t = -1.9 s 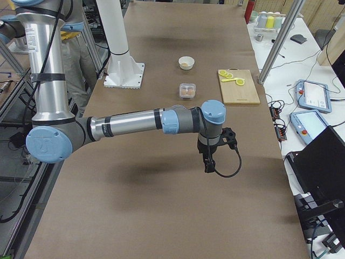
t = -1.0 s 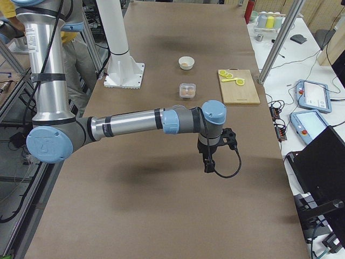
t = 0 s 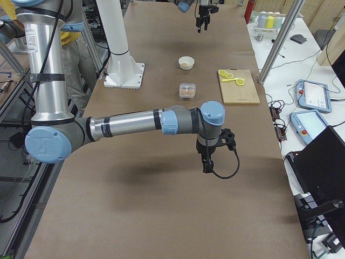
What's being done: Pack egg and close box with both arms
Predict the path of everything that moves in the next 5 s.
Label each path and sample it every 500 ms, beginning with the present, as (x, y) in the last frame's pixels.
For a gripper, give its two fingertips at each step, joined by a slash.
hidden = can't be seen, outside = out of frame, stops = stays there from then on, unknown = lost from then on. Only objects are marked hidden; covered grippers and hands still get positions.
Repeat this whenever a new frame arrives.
robot's left gripper: (199, 24)/(193, 27) (193, 41)/(187, 45) (189, 51)/(183, 54) (189, 54)/(183, 58) (188, 55)/(183, 58) (186, 56)/(181, 60) (185, 57)/(180, 60) (185, 57)/(180, 60) (185, 58)/(180, 61) (185, 61)/(180, 64) (184, 62)/(181, 64)
robot's right gripper: (201, 154)/(206, 172) (200, 153)/(204, 170) (197, 154)/(201, 172) (197, 155)/(201, 172) (197, 155)/(201, 172) (197, 154)/(201, 172) (196, 154)/(201, 172) (196, 155)/(200, 173) stops

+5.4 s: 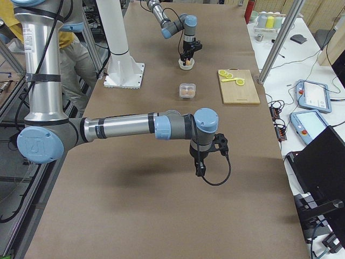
brown egg: (188, 62) (191, 56) (196, 57) (199, 63) (199, 71) (197, 76) (194, 79) (191, 82) (191, 86) stops
robot's left gripper: (184, 60)/(180, 62) (185, 52)/(181, 54) (192, 54)/(189, 57) (200, 62)/(196, 64) (198, 70)/(194, 73) (191, 76)/(187, 79) (188, 79)/(184, 82) (189, 81)/(185, 83) (189, 81)/(185, 84) (192, 77)/(184, 82) (202, 60)/(195, 65)

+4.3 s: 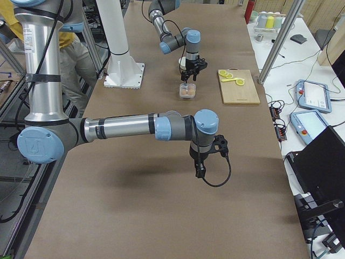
robot's left gripper: (191, 78)/(183, 84) (197, 69)/(190, 74) (207, 45)/(202, 49) (211, 20)/(208, 23) outside/(206, 3) outside outside outside stops
robot's right gripper: (194, 158)/(198, 176) (195, 157)/(199, 175) (196, 155)/(200, 173) (196, 152)/(201, 170) (196, 149)/(202, 166) (196, 143)/(202, 160) (197, 121)/(203, 135) (194, 98)/(197, 107) (190, 97)/(191, 100) (192, 93)/(192, 93) (191, 92)/(191, 93)

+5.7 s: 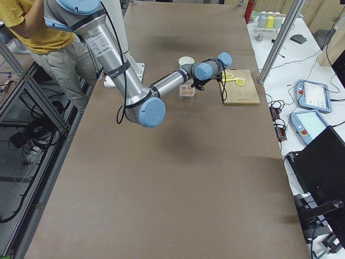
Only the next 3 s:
robot's right gripper: (192, 88)/(192, 88) (193, 82)/(193, 82) (201, 80)/(203, 88) (216, 96)/(219, 110) (223, 132)/(229, 147) (215, 161)/(221, 179) (207, 175)/(212, 195)

